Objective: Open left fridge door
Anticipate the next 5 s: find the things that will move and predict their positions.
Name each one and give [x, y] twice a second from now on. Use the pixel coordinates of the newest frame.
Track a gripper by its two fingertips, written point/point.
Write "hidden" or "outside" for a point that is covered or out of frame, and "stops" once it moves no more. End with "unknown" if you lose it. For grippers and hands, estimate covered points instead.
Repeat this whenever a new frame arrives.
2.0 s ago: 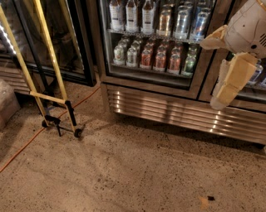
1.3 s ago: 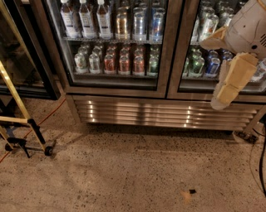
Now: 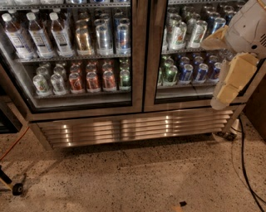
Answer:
steel-framed glass fridge door: [76, 57] [76, 60] [75, 62] stops
robot gripper: [202, 45]/[215, 106] [202, 42]/[213, 105] [202, 40]/[212, 103] [202, 36]/[209, 99] [202, 29]/[204, 92] [198, 22]/[197, 87] [192, 11]/[188, 75] [192, 5]/[183, 68] [180, 17]/[167, 73] [163, 34]/[153, 82] [157, 34]/[147, 81]

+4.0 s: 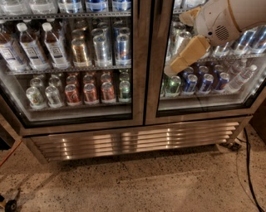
robot gripper: [180, 17]/[167, 73] [163, 34]/[153, 82] [157, 34]/[147, 81] [156, 27]/[145, 77] [153, 22]/[141, 72] [148, 18]/[136, 68] [143, 13]/[132, 63] [141, 10]/[130, 60] [142, 8]/[131, 59] [156, 2]/[139, 55] [159, 0]/[140, 56]

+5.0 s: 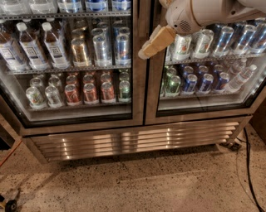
robot gripper: [159, 0]/[140, 56] [156, 7]/[138, 58] [153, 9]/[135, 58] [150, 8]/[132, 57] [148, 8]/[131, 57] [148, 10]/[130, 58] [148, 10]/[129, 58] [148, 10]/[129, 58] [147, 11]/[130, 57] [147, 12]/[130, 58] [147, 13]/[130, 60]

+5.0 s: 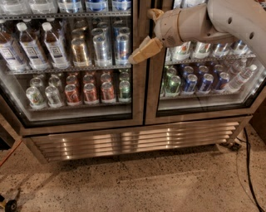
robot gripper: [147, 13]/[130, 60] [147, 10]/[127, 58] [147, 8]/[126, 57] [147, 8]/[127, 57] [147, 8]/[127, 57] [147, 8]/[128, 57] [148, 9]/[130, 58] [145, 12]/[136, 57] [144, 12]/[136, 57] [144, 12]/[136, 57] [144, 12]/[134, 55]

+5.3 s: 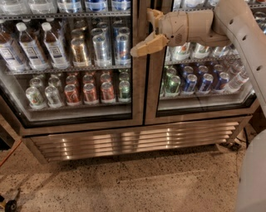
robot gripper: [143, 12]/[132, 53] [143, 13]/[129, 41] [143, 13]/[130, 32] [142, 13]/[131, 31] [141, 13]/[132, 31] [140, 14]/[132, 30] [139, 14]/[133, 30] [139, 14]/[134, 29] [138, 14]/[135, 28] [137, 14]/[136, 26] [137, 14]/[136, 26]

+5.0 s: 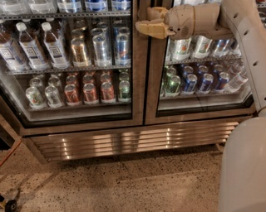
robot gripper: [137, 14]/[136, 26] [137, 14]/[137, 24] [137, 14]/[137, 24] [137, 14]/[137, 24] [137, 14]/[137, 24] [137, 14]/[137, 24] [137, 14]/[137, 24] [136, 15]/[135, 31] [135, 15]/[136, 35] [135, 15]/[135, 28] [134, 15]/[136, 22]

